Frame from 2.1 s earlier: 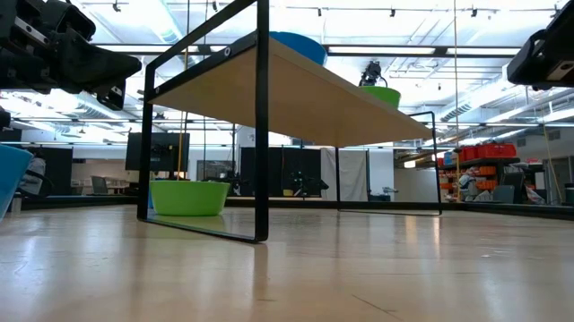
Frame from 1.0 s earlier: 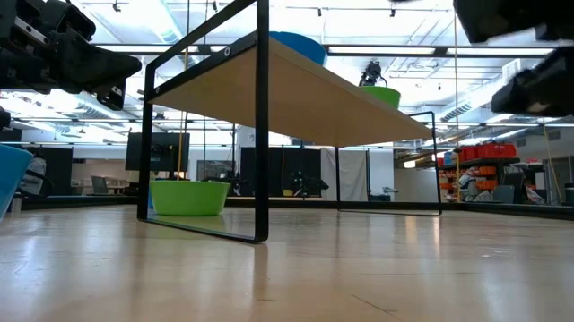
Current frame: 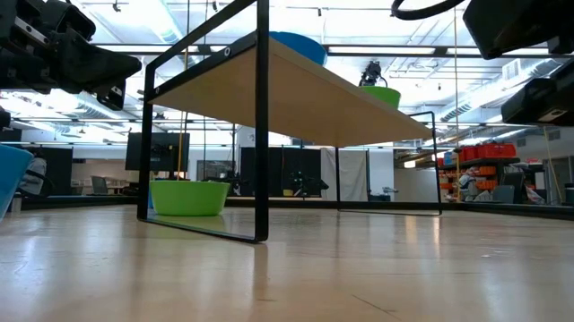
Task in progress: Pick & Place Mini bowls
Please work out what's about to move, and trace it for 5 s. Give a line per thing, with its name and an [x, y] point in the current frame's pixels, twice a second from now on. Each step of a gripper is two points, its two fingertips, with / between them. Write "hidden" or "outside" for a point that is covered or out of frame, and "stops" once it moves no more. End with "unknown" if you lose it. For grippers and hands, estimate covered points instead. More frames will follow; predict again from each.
green mini bowl: hidden hidden hidden hidden [570, 5] [500, 1] hidden hidden hidden [354, 21] [360, 44]
robot's right gripper: outside outside outside outside outside outside outside outside [375, 13]/[375, 13] [379, 29]/[379, 29] [386, 57]/[386, 57]

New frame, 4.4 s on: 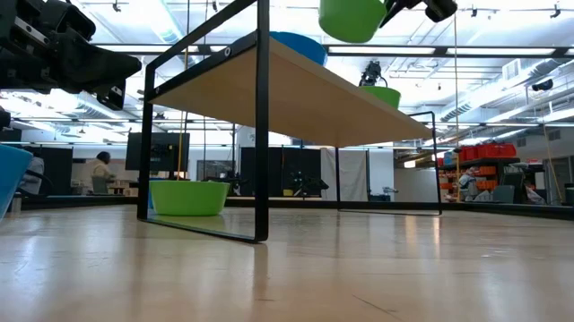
green mini bowl: [352, 17] [359, 39] [366, 62] [369, 77] [368, 81] [369, 84] [374, 89] stops
robot's right gripper: [378, 27]/[378, 27] [384, 50]/[384, 50] [395, 76]/[395, 76] [393, 88]/[393, 88] [390, 93]/[390, 93] [393, 94]/[393, 94] [391, 94]/[395, 95] [387, 90]/[399, 95] [392, 72]/[401, 78] [378, 61]/[380, 63] [377, 59]/[377, 60]

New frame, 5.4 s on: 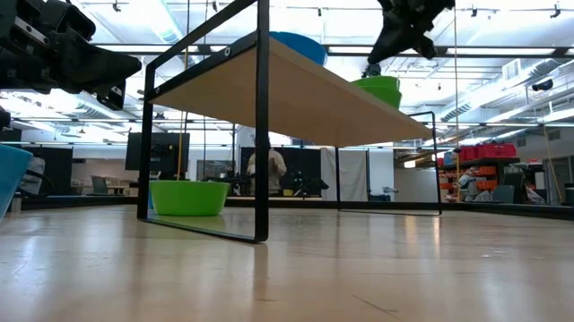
robot's right gripper: [368, 63]/[368, 63] [381, 75]/[381, 75] [388, 84]/[388, 84] [392, 87]/[392, 87] [387, 82]/[387, 82] [375, 54]/[376, 56] [384, 20]/[385, 22] outside outside outside outside

